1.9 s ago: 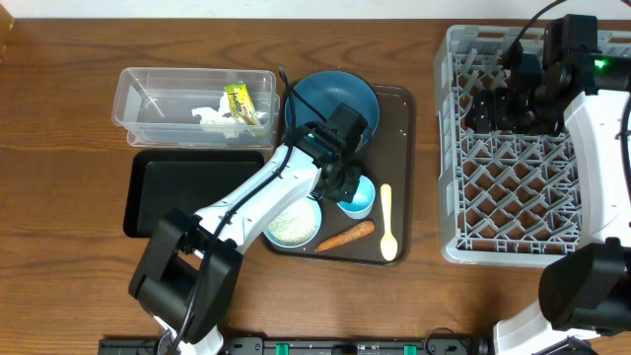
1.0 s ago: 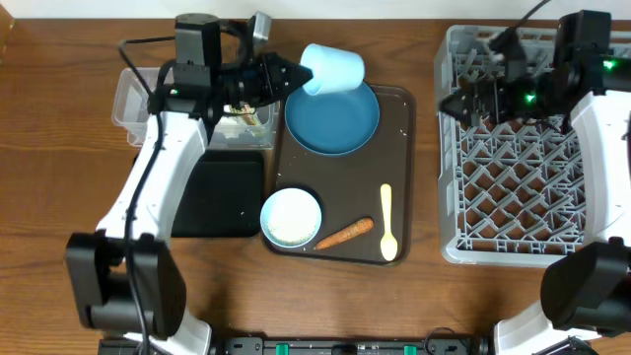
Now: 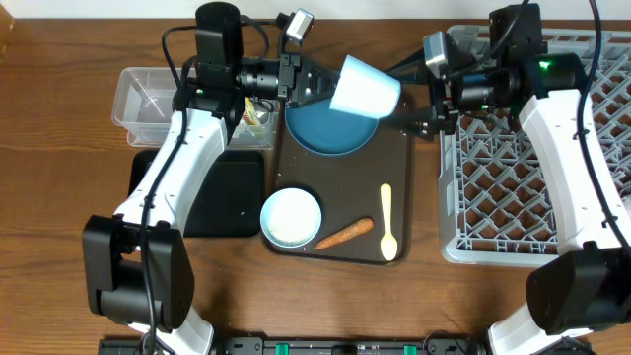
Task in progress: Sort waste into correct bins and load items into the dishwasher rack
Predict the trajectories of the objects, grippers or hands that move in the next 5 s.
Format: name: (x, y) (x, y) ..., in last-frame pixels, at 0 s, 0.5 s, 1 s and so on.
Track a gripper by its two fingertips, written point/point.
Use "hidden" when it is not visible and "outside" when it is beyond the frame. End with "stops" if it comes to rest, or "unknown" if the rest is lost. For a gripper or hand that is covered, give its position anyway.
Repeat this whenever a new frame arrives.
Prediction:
light blue cup: (365, 89) (364, 86) (365, 85) (375, 77) (374, 77) (384, 88) (477, 114) (597, 152) (597, 195) (591, 202) (591, 202)
robot's left gripper: (348, 86)/(348, 86) (348, 86)/(348, 86) (351, 84)/(351, 83) (359, 83)/(359, 82) (360, 82)/(361, 81) (338, 109)/(344, 108) (264, 123)/(275, 122) (227, 128)/(243, 126) (225, 129)/(243, 127) stops
robot's right gripper: (381, 119)/(379, 80) (382, 114)/(380, 77) (379, 114)/(377, 72) (375, 101)/(376, 64) (373, 99)/(375, 66) (386, 104)/(403, 87) (488, 96)/(519, 93) (588, 150)/(621, 165) (590, 188)/(620, 205) (576, 182)/(623, 210) (561, 155)/(595, 176)

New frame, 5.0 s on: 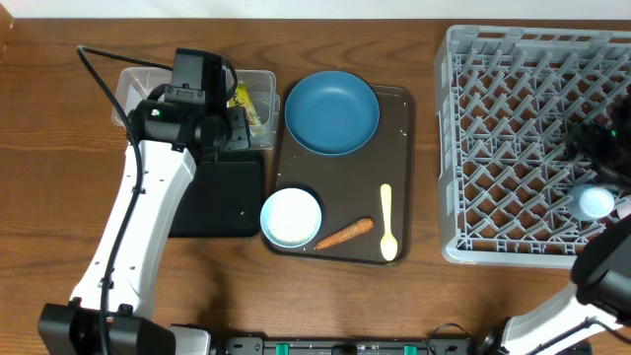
dark blue plate: (332, 112) (332, 112) (332, 112) (332, 116) (373, 86) (474, 58) (582, 41) hidden hidden hidden hidden
robot's right gripper: (561, 155)/(595, 176) (446, 81)/(483, 82) (368, 94)/(390, 91) (375, 111)/(375, 111) (405, 96)/(405, 96) (580, 10)/(580, 10) outside outside outside outside outside

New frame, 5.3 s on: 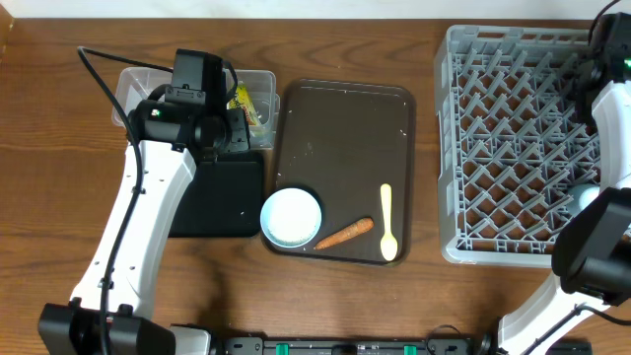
dark blue plate: hidden (599, 100) (587, 105) (574, 111) (566, 114) stops
yellow plastic spoon: (387, 223) (387, 223) (387, 223) (387, 223) (387, 223) (387, 223) (387, 223) (386, 224) (384, 220) (382, 214) (387, 192)
robot's right gripper: (611, 113)/outside (597, 70)/outside (531, 83)/(572, 79) (447, 120)/(481, 111) (378, 214)/(407, 206) (372, 242)/(400, 236) (373, 247)/(402, 242) (380, 246)/(400, 242) (385, 245)/(400, 243) (385, 243)/(396, 241) (386, 213)/(397, 211)

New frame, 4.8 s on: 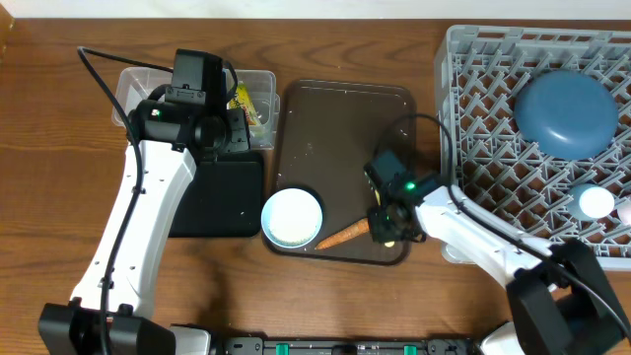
yellow plastic spoon: (381, 210) (425, 157) (472, 144) (478, 164) (466, 171) (461, 172) stops
light blue bowl: (292, 218) (292, 218) (292, 218) (292, 218) (292, 218) (292, 218) (292, 218) (292, 217) (291, 214) (291, 210) (283, 203)
white rice: (292, 220) (292, 220) (292, 220) (292, 220) (292, 220) (292, 220) (292, 220) (292, 219) (292, 216) (292, 213) (283, 206)
robot's left gripper: (222, 135)/(244, 133) (222, 136)/(244, 133) (222, 135)/(244, 133) (222, 136)/(244, 133) (222, 135)/(244, 133) (239, 138)/(261, 137) (299, 175)/(320, 177) (311, 208)/(331, 211) (316, 206)/(332, 208) (320, 210)/(327, 210) (322, 209)/(323, 210)
robot's right gripper: (380, 230)/(391, 228) (414, 180)/(426, 179) (478, 169)/(491, 171) (468, 190)/(481, 192) (460, 189)/(486, 191) (456, 165)/(493, 169) (459, 160)/(499, 163) stops

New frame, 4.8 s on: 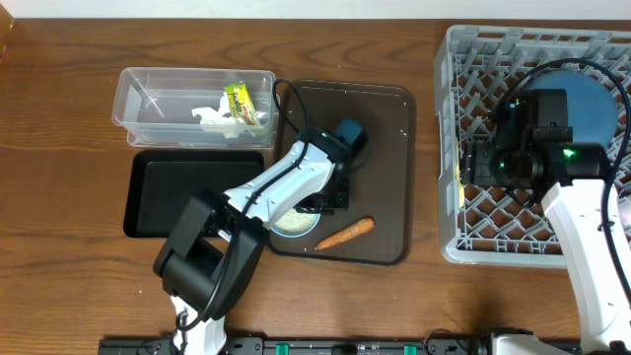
light blue bowl: (291, 208) (272, 194) (254, 181) (237, 173) (235, 170) (233, 167) (230, 168) (227, 168) (225, 163) (226, 165) (233, 173)
white rice: (292, 211) (271, 197) (250, 184) (230, 179) (227, 190) (224, 200) stops
robot's left gripper: (323, 210)/(324, 210) (320, 201)/(321, 201) (295, 172)/(296, 172) (250, 159)/(250, 159) (231, 159)/(231, 159) (227, 154)/(227, 153) (221, 150)/(221, 149) (219, 151)/(219, 150) (218, 148)/(218, 147) (214, 148)/(214, 147) (224, 161)/(224, 161)

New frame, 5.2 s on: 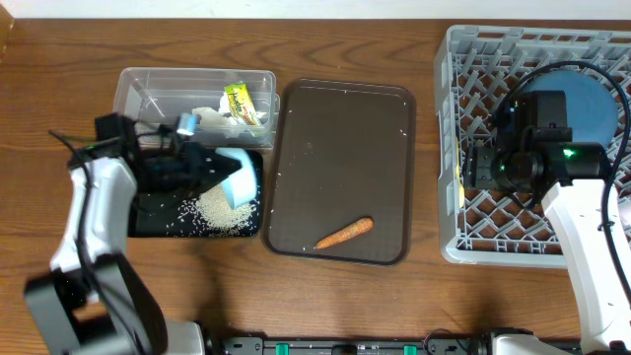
light blue bowl: (236, 177) (302, 145) (319, 145) (337, 145) (354, 145) (351, 149) (356, 152) (356, 152) (362, 148) (419, 108) (490, 57)
robot's left gripper: (241, 164)/(241, 164) (323, 149)/(324, 149) (369, 163)/(371, 164) (356, 160)/(370, 166) (274, 161)/(292, 163) (247, 164)/(266, 163) stops
robot's right gripper: (464, 169)/(501, 172) (464, 167)/(501, 170) (463, 167)/(501, 170) (455, 146)/(492, 151) (398, 140)/(427, 138) (368, 143)/(386, 143) (378, 141)/(386, 142) (380, 142)/(389, 143) (384, 149)/(384, 149) (443, 91)/(443, 91) (589, 63)/(589, 63)

